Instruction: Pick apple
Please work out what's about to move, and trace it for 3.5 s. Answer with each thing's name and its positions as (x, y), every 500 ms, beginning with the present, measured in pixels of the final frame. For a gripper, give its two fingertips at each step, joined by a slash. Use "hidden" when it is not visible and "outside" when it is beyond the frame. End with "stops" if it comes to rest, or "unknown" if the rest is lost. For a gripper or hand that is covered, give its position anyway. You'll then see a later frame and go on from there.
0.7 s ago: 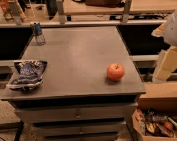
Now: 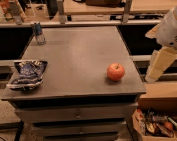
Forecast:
red apple: (116, 72) (116, 72) (116, 72) (116, 72) (115, 73) (114, 74) (115, 68) (116, 63)
robot gripper: (149, 80)/(146, 36) (137, 83)/(135, 44) (125, 86)/(125, 51) (119, 89)/(120, 55) (114, 87)/(115, 62) (112, 84)/(113, 67) (113, 78)/(114, 60) (114, 73)/(114, 54)

